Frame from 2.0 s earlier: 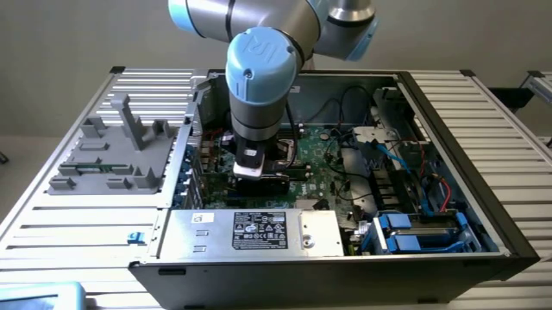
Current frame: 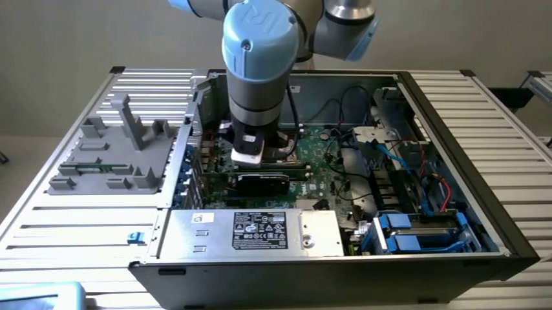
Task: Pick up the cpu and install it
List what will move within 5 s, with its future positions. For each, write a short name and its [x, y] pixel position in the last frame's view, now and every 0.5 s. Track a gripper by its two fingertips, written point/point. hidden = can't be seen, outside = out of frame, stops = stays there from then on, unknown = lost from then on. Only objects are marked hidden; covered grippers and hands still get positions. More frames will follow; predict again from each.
gripper: [252, 153]/[253, 153] [252, 145]/[253, 145] [253, 137]/[253, 137] [254, 133]/[254, 133] [255, 134]/[255, 134] [258, 135]/[258, 135] [262, 136]/[262, 136] [264, 135]/[265, 135] [267, 132]/[267, 132] [272, 131]/[272, 131] [278, 129]/[278, 129]

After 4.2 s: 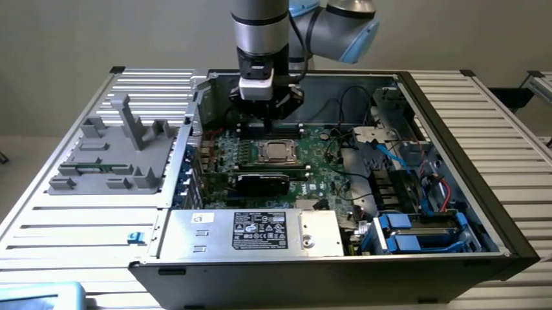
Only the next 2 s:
gripper: [269, 132]/[269, 132] [275, 130]/[275, 130] [279, 128]/[280, 128] stops

